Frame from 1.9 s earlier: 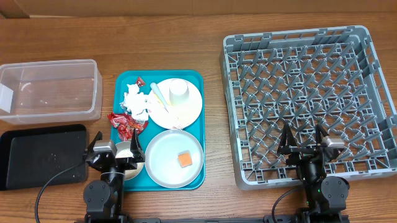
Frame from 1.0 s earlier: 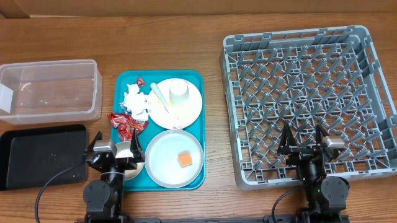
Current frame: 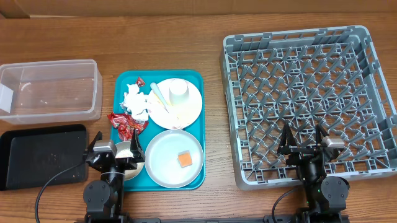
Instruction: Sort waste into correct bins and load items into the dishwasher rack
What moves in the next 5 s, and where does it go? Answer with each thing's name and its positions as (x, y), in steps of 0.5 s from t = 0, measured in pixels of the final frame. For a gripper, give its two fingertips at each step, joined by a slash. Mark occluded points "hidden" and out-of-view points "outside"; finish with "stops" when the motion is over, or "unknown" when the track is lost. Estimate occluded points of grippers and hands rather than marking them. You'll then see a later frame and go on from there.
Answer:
small white bowl: (125, 161) (125, 161) (125, 161) (125, 161) (125, 161) (125, 161) (125, 161) (125, 161) (125, 162) (124, 166) (123, 169)
white rice: (127, 163) (127, 163) (127, 163) (127, 163) hidden (127, 163) (127, 163) (127, 163) (126, 164) (125, 168) (125, 172)
robot's left gripper: (101, 132)/(134, 130) (116, 130)/(143, 129) (119, 137)/(146, 137) (120, 113)/(149, 110) (125, 145)/(160, 136) (129, 148)/(163, 139) (129, 160)/(160, 150) (139, 171)/(157, 165) (136, 173)/(150, 169) (139, 170)/(146, 168) (141, 169)/(144, 168)

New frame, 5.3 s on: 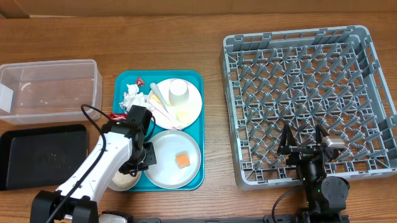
small white bowl: (123, 172) (113, 156) (83, 139) (58, 136) (53, 132) (49, 140) (47, 135) (44, 136) (41, 137) (42, 136) (54, 127)
white rice: (124, 174) (114, 159) (84, 143) (60, 141) (57, 141) (57, 154) (63, 160) stops
robot's left gripper: (141, 167)/(141, 167) (134, 150)/(134, 150) (102, 129)/(102, 129) (61, 118)/(61, 118) (60, 122)/(60, 122) (50, 134)/(50, 133) (50, 128)/(50, 128) (45, 132)/(45, 132) (41, 135)/(41, 135) (43, 135)/(43, 135) (55, 129)/(55, 129)

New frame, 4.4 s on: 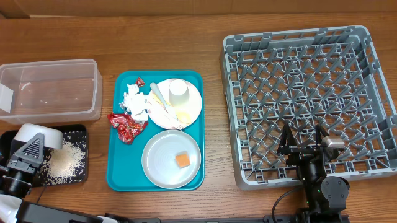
small white bowl: (39, 138) (52, 129) (65, 120) (99, 148) (112, 155) (117, 162) (116, 165) (118, 165) (122, 164) stops
robot's left gripper: (41, 135)/(41, 135) (50, 133)/(50, 133) (77, 114)/(77, 114) (119, 140)/(119, 140) (131, 148)/(131, 148) (135, 154)/(136, 154) (132, 159)/(134, 158) (135, 157)/(135, 157) (138, 158)/(140, 157) (135, 159)/(140, 157) (130, 144)/(137, 141)

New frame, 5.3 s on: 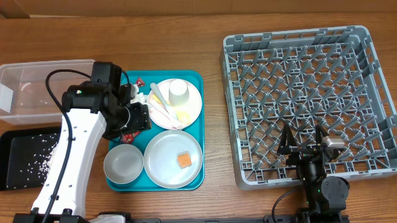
small white bowl: (123, 164) (123, 164) (123, 164) (123, 164) (122, 164) (120, 168) (121, 172) (126, 169) stops
grey plate: (173, 159) (173, 159) (173, 159) (173, 159) (171, 159) (168, 159) (170, 157) (172, 147) (156, 127) (100, 118) (59, 128)
orange food cube: (184, 160) (184, 160) hidden hidden hidden hidden hidden hidden hidden hidden (60, 147)
robot's left gripper: (130, 129)/(151, 124) (170, 146)/(187, 149) (184, 169)/(199, 176) (184, 178)/(195, 183) (187, 177)/(195, 181) (188, 176)/(189, 176) (193, 172)/(193, 172) (204, 160)/(204, 160) (184, 132)/(185, 132) (126, 109)/(126, 109) (80, 109)/(80, 109)

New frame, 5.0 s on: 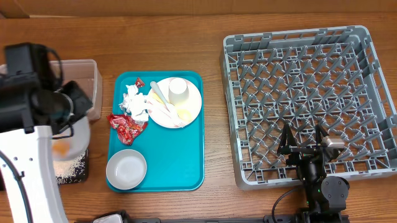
grey plate: (59, 128) (50, 133) (41, 138) (35, 138) (38, 125) (38, 125) (102, 113) (156, 132) (170, 145) (172, 152) (173, 157)
orange food cube: (60, 147) (51, 151) (47, 156) (45, 155) (47, 139) (51, 152) hidden (51, 152) stops
robot's left gripper: (80, 109)/(80, 109) (66, 108)/(66, 108) (49, 116)/(50, 116) (37, 125)/(37, 125) (42, 116)/(42, 116) (42, 118)/(42, 117) (103, 110)/(103, 110) (184, 138)/(184, 138) (197, 149)/(197, 149) (191, 156)/(197, 157) (188, 141)/(208, 146)

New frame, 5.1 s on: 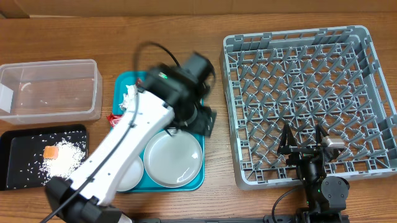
grey plate: (173, 158) (173, 158) (173, 158) (173, 158) (173, 158) (173, 158) (173, 158) (170, 159) (170, 147) (190, 101) (262, 51)
robot's left gripper: (182, 127)/(209, 132) (102, 95)/(134, 78) (73, 88)/(100, 63) (53, 96)/(77, 67) (49, 100)/(71, 70) stops
robot's right gripper: (286, 125)/(317, 125) (284, 125)/(299, 122) (287, 126)/(303, 113) (239, 75)/(266, 68) (181, 104)/(209, 92) (175, 140)/(198, 124) (184, 145)/(198, 134) (191, 142)/(191, 142) (194, 140)/(194, 140) (221, 88)/(221, 88) (301, 46)/(302, 46)

